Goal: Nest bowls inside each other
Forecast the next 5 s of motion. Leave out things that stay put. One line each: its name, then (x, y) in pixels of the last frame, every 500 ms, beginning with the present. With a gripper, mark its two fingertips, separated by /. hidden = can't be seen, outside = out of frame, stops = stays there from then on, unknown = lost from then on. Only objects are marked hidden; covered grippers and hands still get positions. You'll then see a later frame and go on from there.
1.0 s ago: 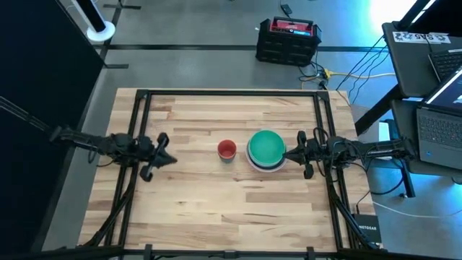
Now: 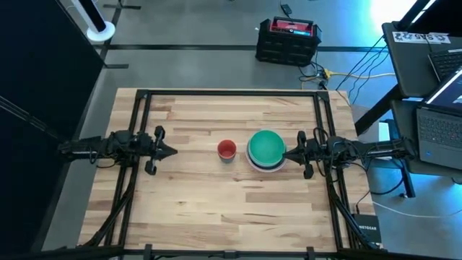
robot's right gripper: (282, 156)/(282, 156) (282, 156)/(282, 156) (282, 156)/(282, 156) (282, 156)/(282, 156) (284, 150)/(284, 150) (285, 143)/(285, 143) stops

